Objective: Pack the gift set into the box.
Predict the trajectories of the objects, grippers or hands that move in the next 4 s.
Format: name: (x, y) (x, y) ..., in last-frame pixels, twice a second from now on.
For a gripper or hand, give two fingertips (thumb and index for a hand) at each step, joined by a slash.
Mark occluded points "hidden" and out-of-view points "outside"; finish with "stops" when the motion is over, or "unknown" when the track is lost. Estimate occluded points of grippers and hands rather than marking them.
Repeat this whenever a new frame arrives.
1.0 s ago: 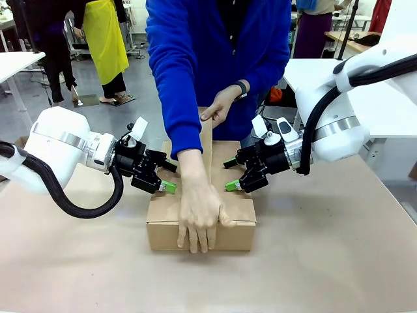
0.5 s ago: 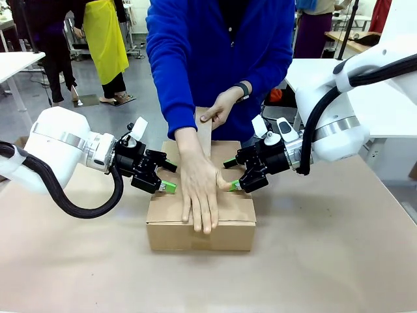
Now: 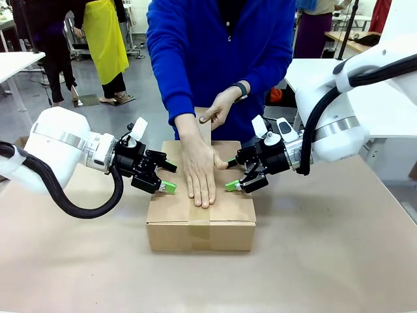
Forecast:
brown tape backing paper: (203, 125) (204, 123) (205, 121) (210, 131) (221, 130) hidden hidden hidden hidden
hand on the left: (229, 164)/(212, 203) (225, 142)/(210, 179) (226, 135)/(209, 171) (222, 135)/(209, 166) (215, 128)/(212, 142) (197, 131)/(187, 137) (171, 137)/(166, 144) (160, 145)/(156, 153) (159, 148)/(154, 156)
hand on the right: (200, 120)/(208, 127) (201, 115)/(208, 123) (205, 119)/(210, 124) (209, 132)/(213, 137) (214, 130)/(222, 136) (237, 140)/(244, 145) (242, 146)/(247, 153) (243, 146)/(247, 155) (243, 148)/(248, 156)
robot's left gripper: (176, 190)/(181, 170) (176, 190)/(181, 170) (176, 190)/(181, 170) (176, 190)/(181, 170) (176, 190)/(181, 170) (176, 190)/(181, 170) (176, 189)/(181, 169) (110, 151)/(119, 127) (70, 155)/(76, 133)
robot's right gripper: (225, 167)/(226, 187) (225, 167)/(226, 187) (225, 167)/(226, 187) (225, 167)/(226, 187) (225, 167)/(226, 187) (225, 167)/(226, 187) (225, 167)/(226, 187) (285, 140)/(290, 161) (338, 131)/(341, 149)

